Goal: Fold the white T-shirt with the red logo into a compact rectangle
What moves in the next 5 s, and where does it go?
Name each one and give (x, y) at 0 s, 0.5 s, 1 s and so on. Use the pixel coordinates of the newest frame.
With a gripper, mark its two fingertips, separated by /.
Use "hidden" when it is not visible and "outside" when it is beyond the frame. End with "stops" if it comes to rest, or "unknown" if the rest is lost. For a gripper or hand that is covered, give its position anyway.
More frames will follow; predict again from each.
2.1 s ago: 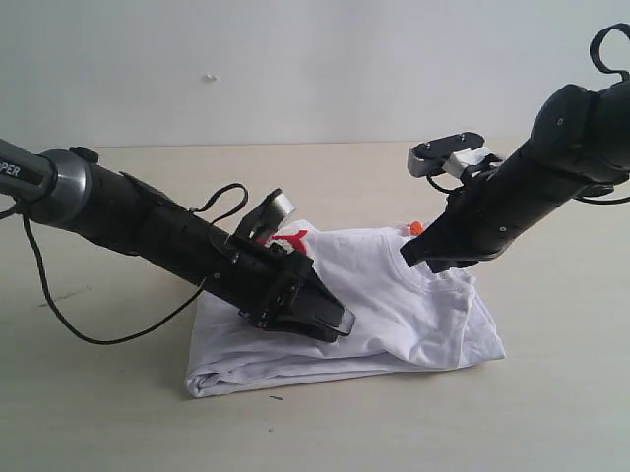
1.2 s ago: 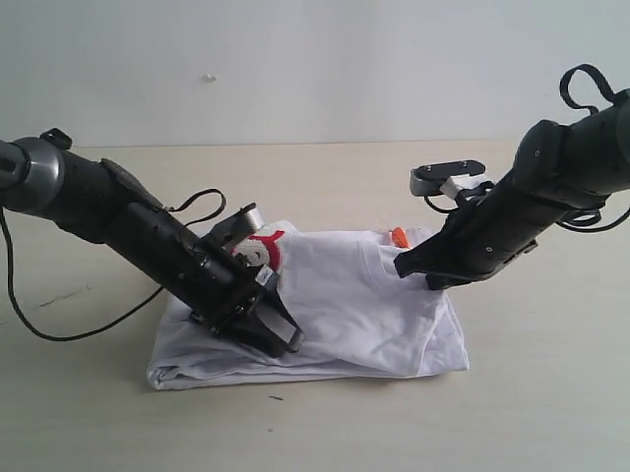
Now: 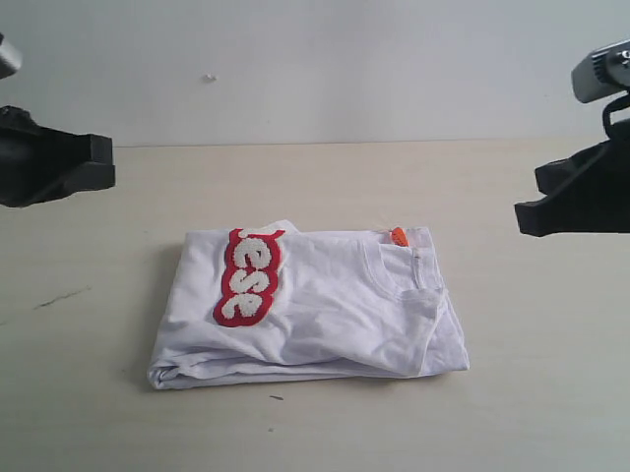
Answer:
robot's left gripper: (114, 174)/(115, 174) (15, 192)/(15, 192) outside outside outside outside outside outside outside stops
robot's right gripper: (541, 180)/(542, 180) (616, 181)/(617, 181) outside outside outside outside outside outside outside outside outside

